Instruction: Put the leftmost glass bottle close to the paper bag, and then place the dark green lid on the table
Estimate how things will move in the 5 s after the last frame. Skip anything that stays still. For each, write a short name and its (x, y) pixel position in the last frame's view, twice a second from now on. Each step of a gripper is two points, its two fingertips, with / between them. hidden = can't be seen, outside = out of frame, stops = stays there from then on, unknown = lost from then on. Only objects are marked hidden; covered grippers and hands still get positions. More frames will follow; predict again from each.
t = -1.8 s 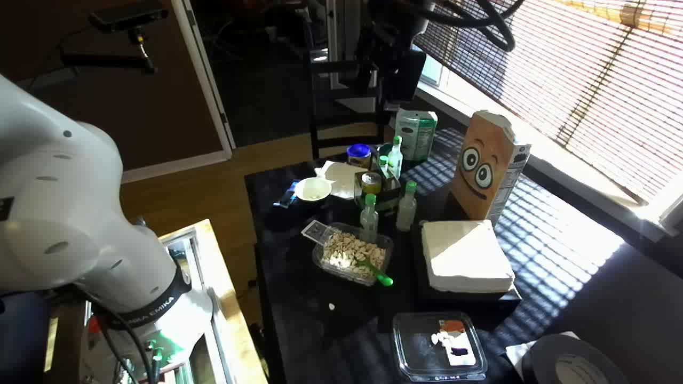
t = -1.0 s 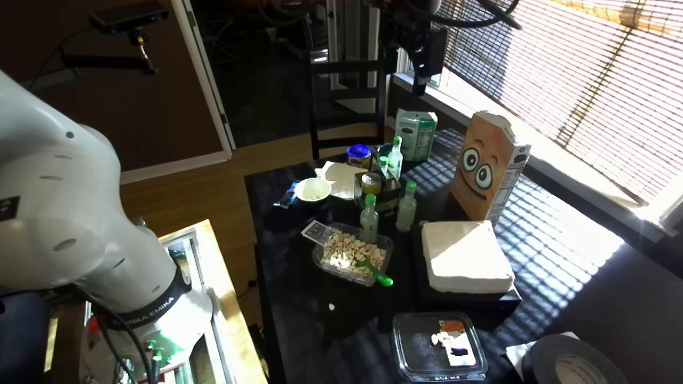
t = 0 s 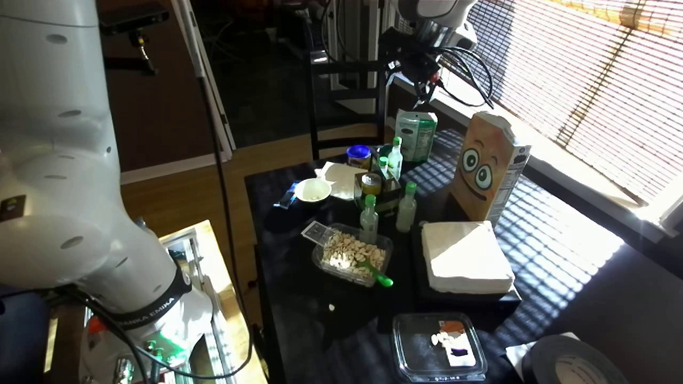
clear glass bottle with green cap: (395, 160) (395, 160) (395, 160) (395, 160) (395, 160) (395, 160) (395, 160) (395, 160) (396, 159) (404, 162) (421, 172)
gripper: (413, 107)/(389, 86) (419, 107)/(396, 86) (419, 129)/(398, 113) (416, 138)/(393, 127) (414, 144)/(392, 133) (404, 147)/(383, 135) (401, 147)/(382, 135) (400, 152)/(387, 144) (399, 151)/(393, 147) (407, 149)/(401, 146) (425, 162)/(419, 158)

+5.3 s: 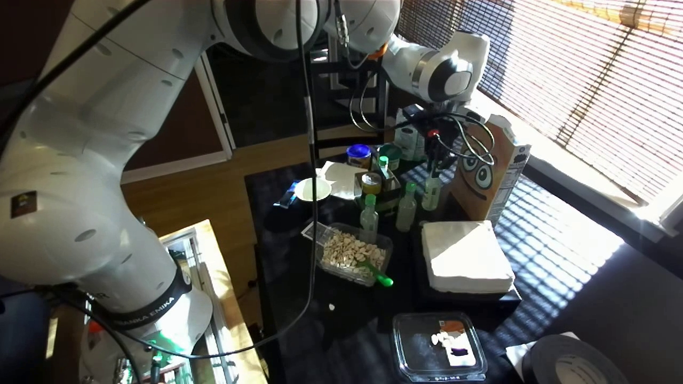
clear glass bottle with green cap: (432, 188) (433, 200) stops
gripper: (435, 176)/(431, 171) (436, 188)/(433, 183) (435, 190)/(430, 181) (444, 169)/(434, 151) (457, 160)/(448, 140) (448, 171)/(446, 151) (428, 194)/(436, 173) (428, 191)/(439, 168) (417, 142)/(416, 119) (391, 121)/(382, 101) (398, 152)/(383, 133)

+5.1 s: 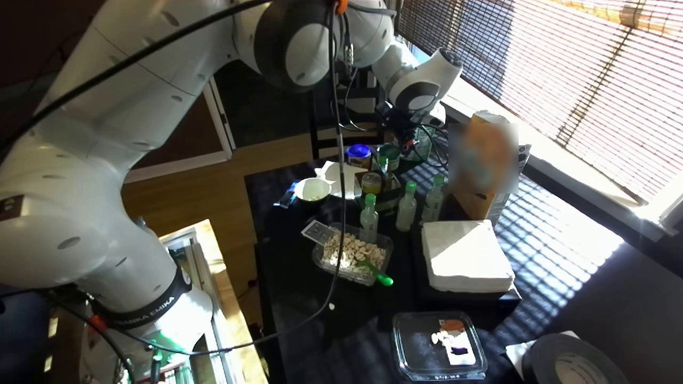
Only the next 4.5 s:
dark green lid: (390, 151) (390, 151) (390, 151) (390, 151) (390, 151) (390, 151) (394, 145) (403, 138) (404, 156) (408, 177)
gripper: (396, 158)/(381, 139) (386, 155)/(370, 137) (394, 158)/(379, 141) (399, 163)/(385, 146) (400, 166)/(387, 150) (397, 162)/(390, 154) (402, 143)/(401, 142) (409, 135)/(408, 134) (408, 152)/(408, 151) (416, 171)/(410, 161)

